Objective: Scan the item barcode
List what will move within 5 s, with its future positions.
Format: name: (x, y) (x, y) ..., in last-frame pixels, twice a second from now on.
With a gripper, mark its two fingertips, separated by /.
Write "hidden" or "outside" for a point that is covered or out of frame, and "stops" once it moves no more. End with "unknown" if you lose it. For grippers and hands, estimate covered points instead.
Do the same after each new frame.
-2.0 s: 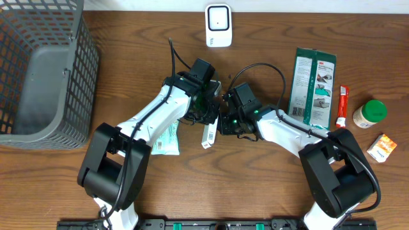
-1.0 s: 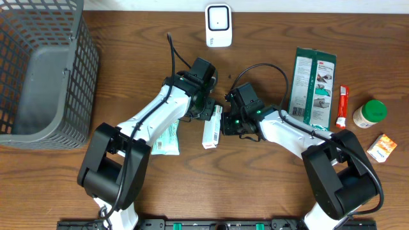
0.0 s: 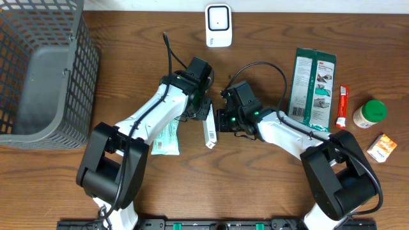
robot's left gripper: (195, 113)/(197, 113) (197, 116)/(199, 116) (196, 121)/(198, 121) (196, 121)/(198, 121) (197, 121)/(199, 122) (197, 120)/(200, 120) (201, 119)/(203, 120) (199, 119)/(204, 119) (189, 115)/(200, 116) (187, 113)/(199, 114) (179, 109)/(193, 109)

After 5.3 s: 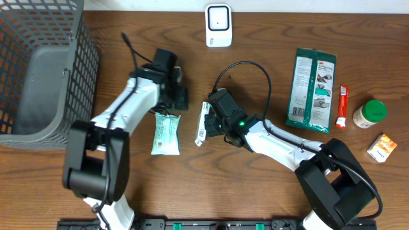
small white and green box: (203, 124) (203, 124) (202, 123) (199, 123) (200, 123) (200, 123) (200, 123) (200, 123) (200, 123) (203, 122) (211, 121)
robot's left gripper: (170, 105)/(186, 104) (111, 87)/(133, 76) (103, 93)/(126, 80) stops
robot's right gripper: (210, 120)/(210, 120) (210, 122)/(210, 122) (207, 121)/(207, 121) (206, 122)/(206, 122) (220, 99)/(237, 99) (201, 91)/(226, 87) (192, 99)/(215, 97) (189, 101)/(210, 101) (191, 101)/(208, 104) (195, 104)/(205, 106) (204, 94)/(211, 93)

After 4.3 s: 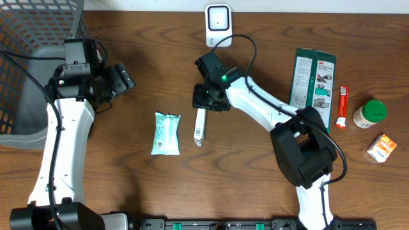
small white and green box: (200, 123) (208, 122) (217, 121) (217, 121) (217, 121) (226, 121) (236, 122) (235, 122) (229, 124) (227, 126) (225, 127)
robot's right gripper: (194, 103)/(206, 105) (201, 102)/(208, 102) (208, 78)/(223, 75) (215, 99)/(235, 97) (194, 115)/(216, 107) (214, 116)/(236, 108) (226, 122)/(250, 113) (218, 117)/(240, 112) (211, 121)/(225, 105) (208, 151)/(217, 135) (221, 154)/(221, 154)

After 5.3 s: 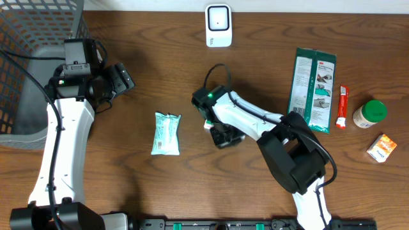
small white and green box: (224, 128) (222, 118) (222, 118) (221, 117) (220, 116) (221, 116) (221, 116) (221, 115) (221, 114) stops
robot's left gripper: (102, 94)/(127, 79) (102, 94)/(127, 79) (102, 94)/(127, 79) (102, 94)/(127, 79) (102, 94)/(127, 79) (152, 89)/(153, 89) (204, 116)/(205, 116) (211, 122)/(212, 122) (210, 122)/(211, 122) (207, 121)/(208, 121) (201, 118)/(202, 118)
robot's right gripper: (235, 142)/(235, 142) (243, 107)/(243, 107) (229, 94)/(256, 99) (215, 123)/(226, 126) (221, 121)/(232, 125) (228, 119)/(238, 122) (229, 127)/(239, 129) (224, 129)/(232, 131) (217, 126)/(225, 127) stops

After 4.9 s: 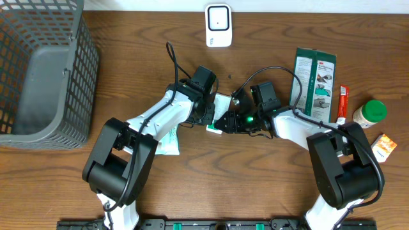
small white and green box: (219, 113) (218, 113) (217, 113) (216, 112) (216, 111) (216, 109) (218, 112) (220, 71) (222, 29) hidden hidden
robot's left gripper: (201, 118)/(202, 119) (204, 116)/(204, 117) (208, 120)/(209, 120) (205, 119)/(206, 119) (203, 118)/(204, 118) (203, 117)/(204, 117) (183, 88)/(186, 88) (122, 77)/(138, 69) (114, 80)/(137, 68) stops
robot's right gripper: (215, 126)/(224, 127) (214, 126)/(223, 127) (214, 126)/(224, 127) (214, 125)/(224, 127) (211, 123)/(218, 124) (214, 121)/(218, 122) (221, 125)/(223, 125) (235, 94)/(237, 93) (237, 44)/(239, 43) (220, 40)/(222, 39) (225, 30)/(227, 30)

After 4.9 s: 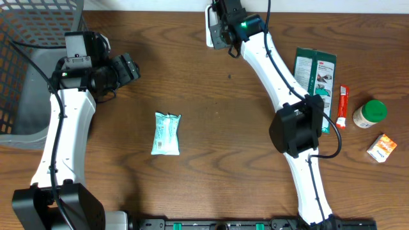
small white and green box: hidden hidden hidden hidden (239, 11) (330, 25) (335, 83) (334, 95) (334, 101) stops
robot's left gripper: (114, 80)/(137, 67) (114, 80)/(137, 67) (114, 80)/(137, 67) (114, 80)/(137, 67) (114, 80)/(137, 68) (114, 80)/(137, 67) (114, 80)/(137, 68) (114, 80)/(137, 67) (116, 84)/(139, 71) (125, 103)/(144, 92) (144, 131)/(148, 129)
robot's right gripper: (223, 33)/(225, 32) (226, 33)/(229, 32) (225, 37)/(227, 36) (225, 37)/(226, 37) (243, 33)/(245, 33) (332, 47)/(335, 48) (323, 90)/(337, 94) (305, 88)/(333, 98) (253, 87)/(278, 92) (202, 114)/(224, 111) (186, 121)/(207, 116)

